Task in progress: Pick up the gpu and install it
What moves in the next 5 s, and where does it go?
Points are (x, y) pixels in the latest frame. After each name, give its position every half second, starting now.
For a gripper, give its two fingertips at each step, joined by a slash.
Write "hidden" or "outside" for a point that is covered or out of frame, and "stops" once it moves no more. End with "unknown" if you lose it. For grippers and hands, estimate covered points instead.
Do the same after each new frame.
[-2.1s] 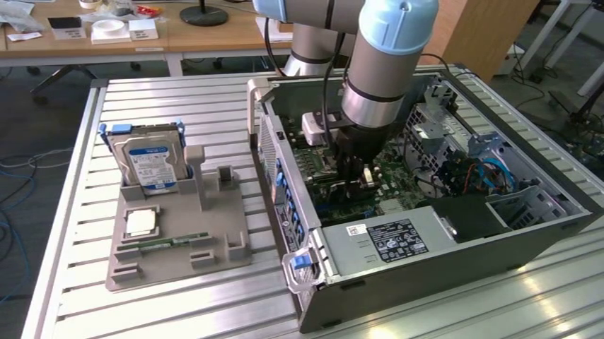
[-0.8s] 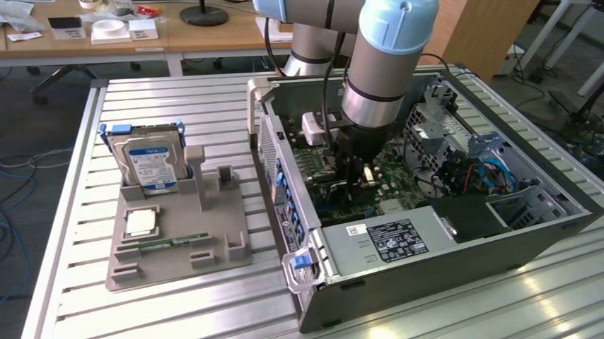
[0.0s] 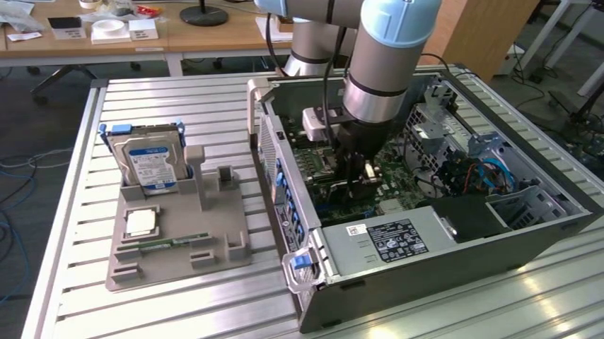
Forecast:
gripper: (340, 178)/(349, 199) (341, 175)/(350, 196) (342, 170)/(351, 192) (343, 166)/(353, 188) (344, 163)/(354, 184) (345, 158)/(355, 180) stops

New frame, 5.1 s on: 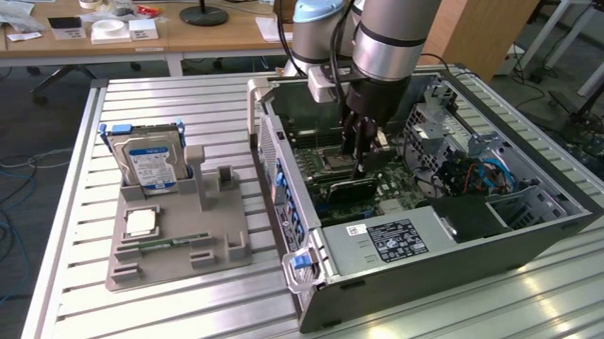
gripper: (347, 154)/(357, 176) (347, 152)/(358, 173) (348, 150)/(359, 171) (348, 149)/(359, 171) (348, 149)/(359, 171) (348, 148)/(359, 170) (349, 146)/(360, 167) (350, 143)/(361, 164) stops

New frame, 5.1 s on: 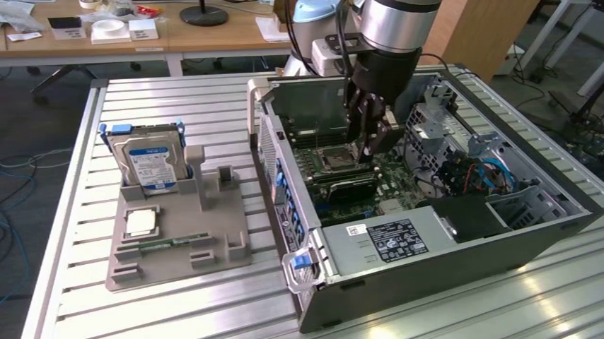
gripper: (351, 139)/(362, 160) (351, 139)/(362, 160) (351, 139)/(362, 160) (351, 139)/(362, 160) (352, 142)/(361, 158) (354, 146)/(358, 155) (356, 150)/(356, 151) (356, 150)/(356, 151) (355, 154)/(355, 154) (354, 158)/(354, 158) (353, 161)/(353, 162)

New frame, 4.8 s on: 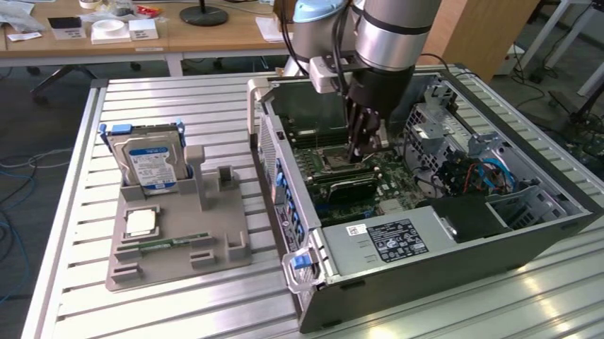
gripper: (353, 160)/(353, 161) (352, 161)/(352, 162) (351, 161)/(351, 161) (350, 164)/(350, 164) (349, 167)/(349, 167) (349, 168)/(349, 168) (348, 168)/(348, 168) (347, 168)/(347, 168) (346, 169)/(346, 170) stops

